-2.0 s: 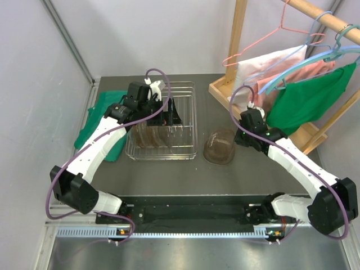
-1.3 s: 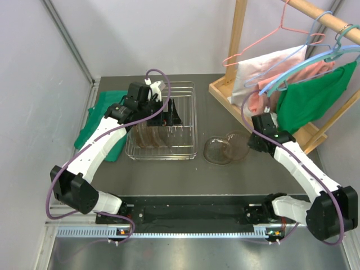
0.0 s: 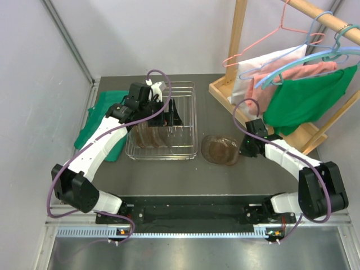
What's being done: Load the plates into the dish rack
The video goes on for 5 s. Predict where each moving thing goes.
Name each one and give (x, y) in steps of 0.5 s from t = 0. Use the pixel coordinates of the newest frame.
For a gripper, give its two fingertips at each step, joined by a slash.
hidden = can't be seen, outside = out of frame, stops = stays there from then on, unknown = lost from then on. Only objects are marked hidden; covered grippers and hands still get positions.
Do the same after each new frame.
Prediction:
brown glass plate: (224, 151) (229, 147) (223, 139) (213, 132) (207, 129) (201, 126) (186, 124) (167, 126) (166, 125) (166, 130) (167, 131)
robot's left gripper: (166, 124)/(182, 123) (168, 124)/(183, 123) (173, 124)/(187, 122) (189, 130)/(202, 128) (199, 130)/(207, 127) (203, 127)/(204, 126) (179, 119)/(181, 119) (159, 119)/(161, 119) (159, 116)/(161, 117) (163, 121)/(168, 121) (170, 121)/(180, 121)
robot's right gripper: (241, 152)/(241, 152) (244, 146)/(244, 146) (242, 137)/(242, 137) (231, 131)/(231, 131) (228, 130)/(228, 130) (227, 130)/(227, 130) (229, 135)/(236, 137) (228, 137)/(236, 140) (228, 138)/(235, 141) (226, 139)/(234, 142) (226, 146)/(235, 148)

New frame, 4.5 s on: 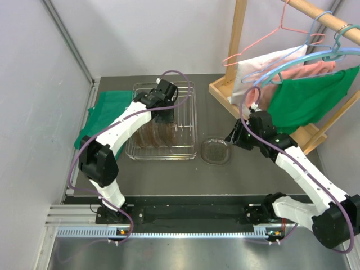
smoky grey glass plate: (215, 151) (215, 151) (215, 151) (217, 150) (220, 149) (220, 148) (220, 146) (219, 147) (219, 147) (222, 142) (217, 149)
clear glass plate: (215, 151) (215, 151) (215, 151) (217, 150) (219, 149) (220, 148) (220, 147) (219, 147) (219, 148) (220, 144) (217, 150)
robot's left gripper: (165, 122)/(171, 122) (170, 120)/(181, 121) (164, 115)/(181, 115) (163, 120)/(180, 119) stops
robot's right gripper: (226, 140)/(234, 142) (227, 146)/(235, 149) (229, 151)/(235, 153) (233, 152)/(234, 152) (235, 148)/(237, 148) (235, 150)/(237, 150) (236, 146)/(236, 146) (235, 147)/(235, 147) (235, 147)/(235, 147) (237, 141)/(237, 141) (233, 150)/(233, 150)

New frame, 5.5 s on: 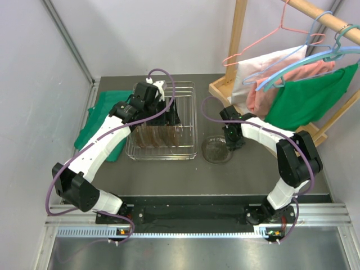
smoky grey glass plate: (217, 150) (217, 150) (218, 149) (218, 149) (218, 148) (219, 146) (224, 147) (230, 148) (226, 146) (222, 144) (225, 142)
robot's right gripper: (231, 150)/(233, 149) (234, 148)/(234, 148) (237, 141)/(237, 141) (234, 146)/(239, 146) (232, 148)/(234, 148) (235, 147)/(235, 147) (238, 141)/(238, 141) (247, 150)/(247, 150) (241, 151)/(242, 151) (238, 149)/(238, 149) (240, 143)/(240, 143)

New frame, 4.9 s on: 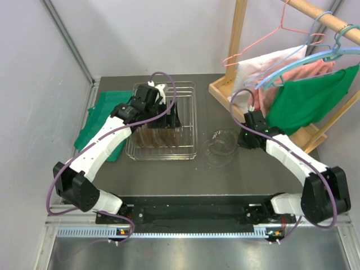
smoky grey glass plate: (224, 143) (226, 139) (221, 131) (213, 129) (207, 128) (187, 126) (170, 124) (171, 125) (172, 129) (174, 132) (174, 132)
robot's left gripper: (164, 126)/(181, 126) (168, 125)/(184, 125) (176, 124)/(190, 123) (192, 128)/(204, 126) (202, 128)/(203, 128) (174, 117)/(176, 117) (162, 118)/(164, 118) (164, 119)/(166, 119) (167, 123)/(170, 123) (166, 122)/(180, 121) (163, 114)/(182, 113)
robot's right gripper: (239, 144)/(239, 144) (243, 143)/(243, 143) (239, 134)/(239, 134) (228, 133)/(228, 133) (225, 134)/(229, 135) (225, 136)/(235, 139) (225, 139)/(236, 141) (225, 139)/(236, 142) (225, 140)/(236, 142) (225, 149)/(237, 150) (225, 156)/(235, 157)

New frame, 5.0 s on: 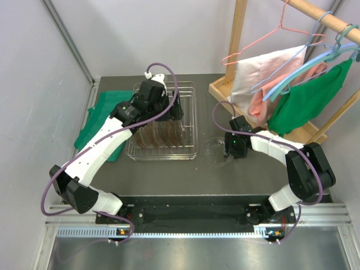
clear glass plate: (218, 152) (219, 150) (220, 148) (221, 140) (212, 137) (208, 136) (201, 128) (189, 122) (183, 120) (184, 123) (182, 124)
robot's left gripper: (163, 114)/(182, 113) (164, 117)/(183, 116) (167, 117)/(186, 116) (175, 119)/(193, 119) (186, 124)/(202, 123) (196, 129)/(207, 127) (200, 128)/(202, 127) (179, 113)/(180, 113) (170, 116)/(172, 116) (176, 115)/(178, 115) (172, 115)/(174, 115)
robot's right gripper: (225, 156)/(235, 157) (228, 153)/(228, 153) (236, 148)/(236, 148) (238, 141)/(238, 141) (230, 137)/(230, 137) (226, 136)/(226, 136) (222, 135)/(227, 136) (224, 138)/(235, 140) stops

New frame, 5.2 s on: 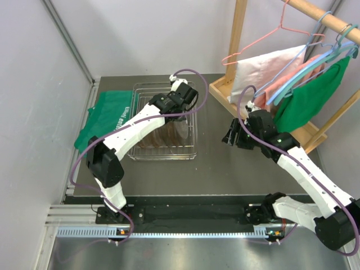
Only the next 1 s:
robot's left gripper: (173, 116)/(175, 116) (172, 117)/(184, 119) (166, 117)/(188, 118)
robot's right gripper: (223, 140)/(235, 142) (223, 141)/(235, 144) (223, 148)/(235, 150)

